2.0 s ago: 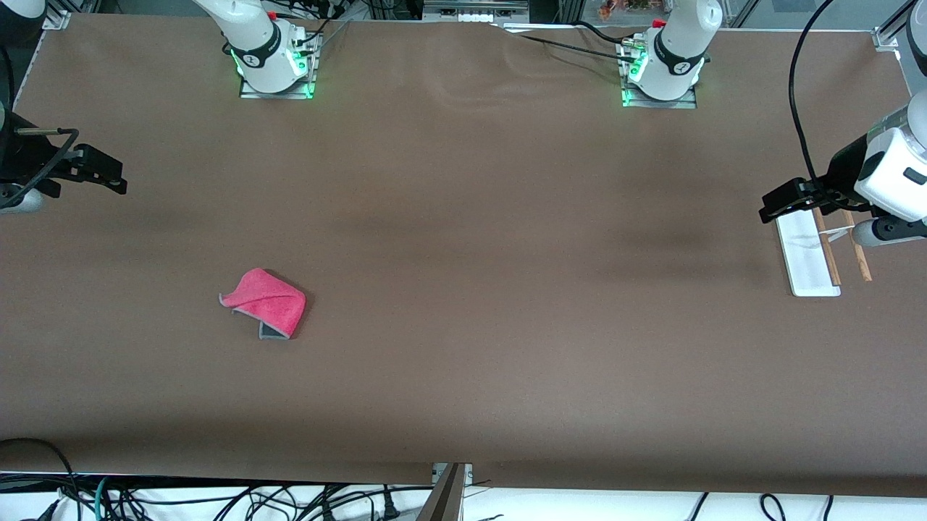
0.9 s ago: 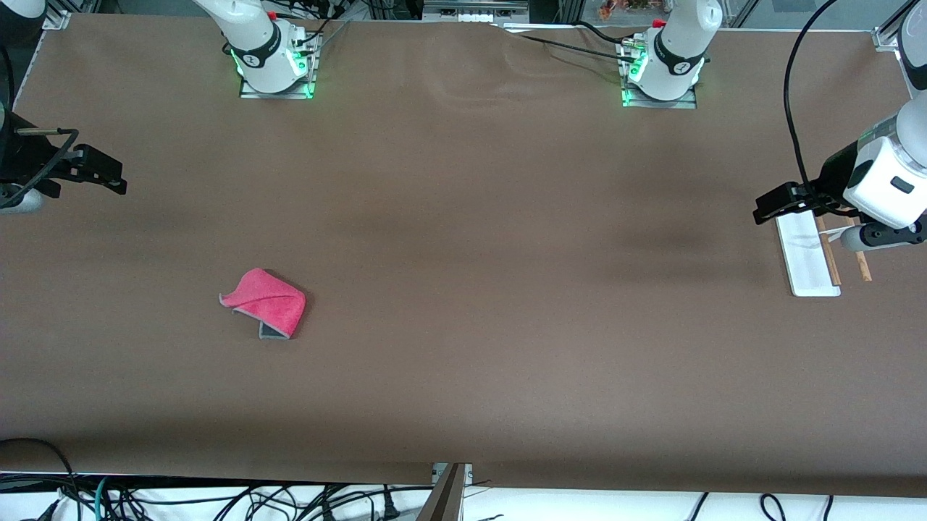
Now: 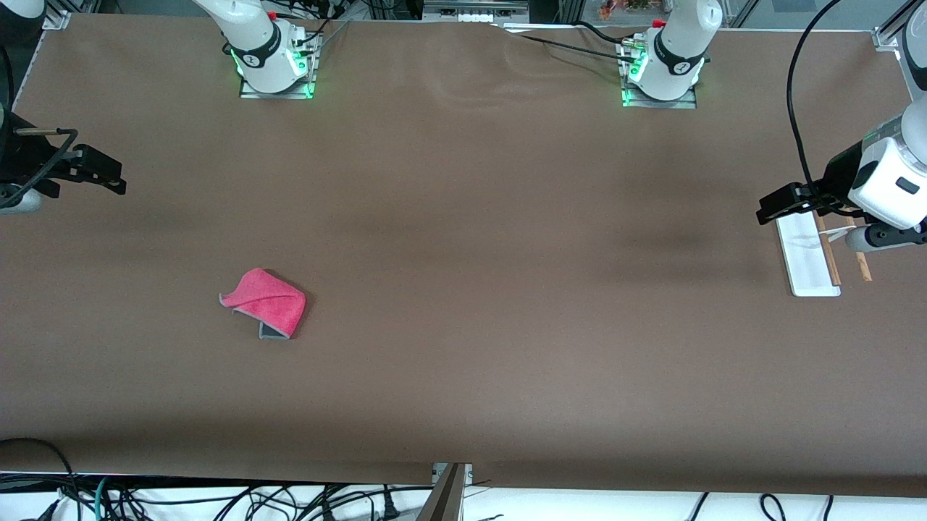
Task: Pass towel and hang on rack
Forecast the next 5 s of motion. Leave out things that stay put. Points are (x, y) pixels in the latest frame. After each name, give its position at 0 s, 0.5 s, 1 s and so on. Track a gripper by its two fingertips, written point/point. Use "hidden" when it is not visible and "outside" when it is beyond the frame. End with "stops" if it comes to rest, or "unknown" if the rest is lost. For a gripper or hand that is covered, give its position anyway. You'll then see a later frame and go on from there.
pink towel: (267, 302) (267, 302) (267, 302) (267, 302) (267, 302) (267, 302) (267, 302) (267, 302) (270, 304) (275, 311) (281, 317)
robot's left gripper: (761, 217)/(814, 209) (762, 218)/(815, 209) (763, 217)/(816, 209) (762, 215)/(815, 207) (758, 211)/(811, 203) (752, 196)/(806, 189) (754, 187)/(808, 179) (758, 192)/(812, 183) (761, 201)/(814, 192) stops
robot's right gripper: (60, 192)/(121, 189) (61, 193)/(122, 190) (92, 231)/(148, 228) (129, 279)/(180, 275) (174, 314)/(219, 310) (210, 318)/(250, 312) (223, 313)/(262, 307) (230, 313)/(257, 309) (243, 311)/(244, 310) (223, 321)/(224, 321) (231, 305)/(232, 304)

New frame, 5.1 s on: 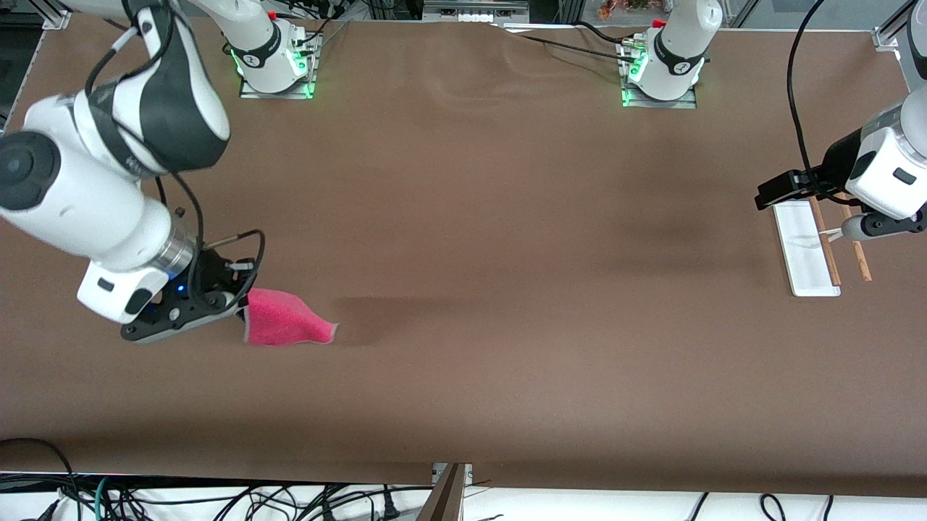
pink towel: (282, 318) (355, 274) (465, 229) (482, 220) (504, 217) (497, 221) (501, 220) (500, 220) (495, 221) stops
robot's left gripper: (759, 202)/(812, 193) (758, 206)/(810, 197) (705, 220)/(752, 223) (664, 225)/(700, 250) (610, 223)/(638, 258) (577, 220)/(598, 261) (542, 221)/(561, 260) (526, 223)/(545, 262) (509, 221)/(526, 261) (498, 224)/(508, 252) (499, 237)/(499, 238)
robot's right gripper: (241, 301)/(243, 300) (341, 247)/(343, 247) (443, 198)/(444, 197) (490, 184)/(491, 184) (510, 182)/(512, 182) stops

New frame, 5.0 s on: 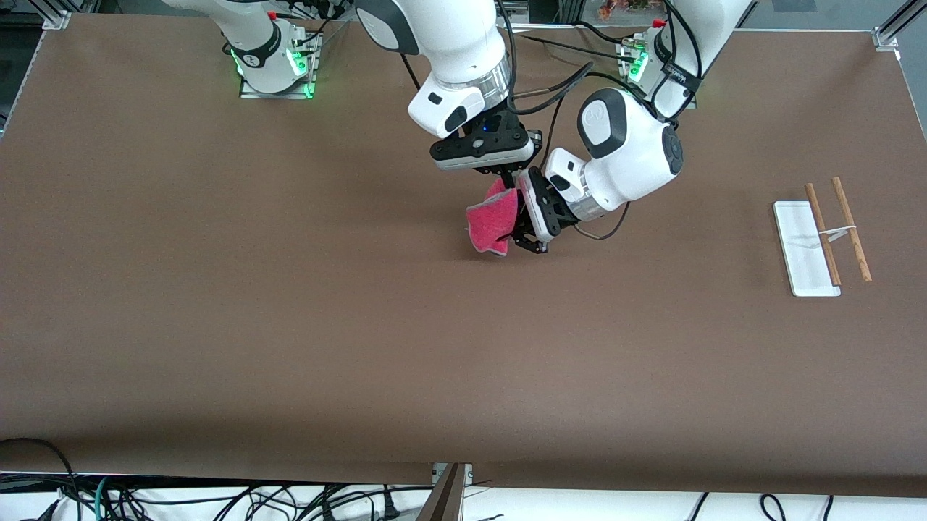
pink towel: (492, 219) (494, 221) (517, 259) (556, 266) (668, 272) (760, 254) (823, 241) (847, 231) stops
robot's left gripper: (499, 237)/(499, 239) (504, 242)/(504, 243) (512, 249)/(513, 250) (570, 263)/(571, 264) (682, 263)/(683, 264) (783, 249)/(784, 250) (846, 234)/(846, 235) (879, 222)/(879, 223) (886, 218)/(886, 219) (887, 222)/(888, 223) (895, 212)/(907, 239)
robot's right gripper: (510, 185)/(511, 185) (508, 185)/(512, 185) (483, 191)/(522, 187) (418, 219)/(473, 215) (312, 247)/(369, 243) (178, 259)/(239, 256) (68, 234)/(129, 236) (20, 190)/(78, 197) (28, 182)/(89, 181) (32, 186)/(94, 184) (34, 194)/(98, 191)

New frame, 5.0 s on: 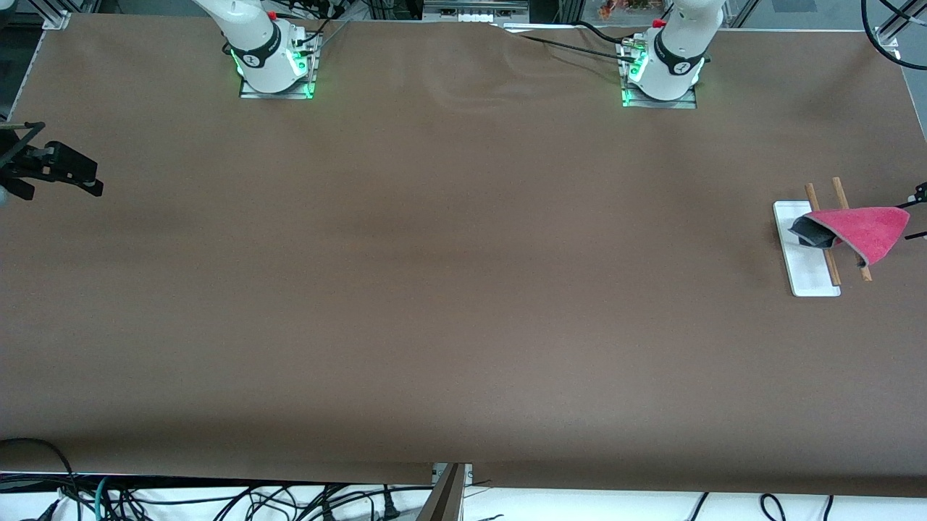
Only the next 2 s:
robot's left gripper: (895, 212)/(907, 238) (920, 203)/outside outside outside outside

